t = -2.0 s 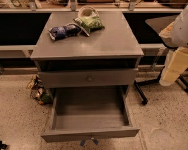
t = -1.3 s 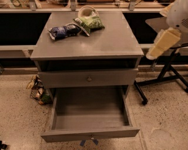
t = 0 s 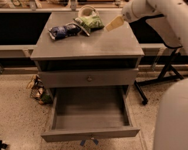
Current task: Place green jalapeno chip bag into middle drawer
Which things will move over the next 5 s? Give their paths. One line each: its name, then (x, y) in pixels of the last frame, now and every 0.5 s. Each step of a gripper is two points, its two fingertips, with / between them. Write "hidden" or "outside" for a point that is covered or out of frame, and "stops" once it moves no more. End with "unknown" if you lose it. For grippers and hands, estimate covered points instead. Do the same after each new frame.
green jalapeno chip bag: (89, 23) (89, 23) (89, 23) (89, 23) (89, 23) (89, 23) (89, 22) (89, 21) (91, 21) (94, 20) (97, 22)
robot gripper: (105, 30)/(122, 9) (100, 30)/(117, 11) (95, 31)/(111, 13) (90, 31)/(105, 14) (83, 31)/(98, 15) (81, 31)/(94, 14) (81, 28)/(92, 15) (83, 25)/(90, 17) (86, 23)/(90, 18) (90, 20)/(93, 16) (95, 22)/(97, 18)

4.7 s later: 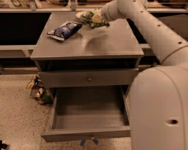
green jalapeno chip bag: (95, 19) (97, 25) (98, 32) (98, 34) (96, 40) (95, 53) (95, 74) (94, 77) (91, 90) (89, 104) (90, 113)
robot gripper: (92, 19)/(94, 16) (95, 24)/(97, 20) (97, 31)/(99, 25) (97, 32)/(99, 26) (96, 39)/(98, 33) (95, 51)/(96, 43) (96, 73)/(95, 66) (95, 76)/(94, 68) (92, 90)/(92, 82) (90, 105)/(91, 96) (91, 114)/(91, 107)

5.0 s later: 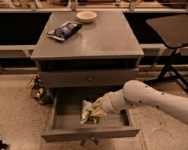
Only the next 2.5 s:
green jalapeno chip bag: (90, 113) (89, 119) (88, 117) (87, 115) (86, 116) (86, 118)
robot gripper: (91, 114)/(91, 107) (90, 120)/(91, 112) (88, 118)/(90, 111) (88, 115)/(90, 108) (89, 115)/(92, 106) (90, 115)/(95, 103)

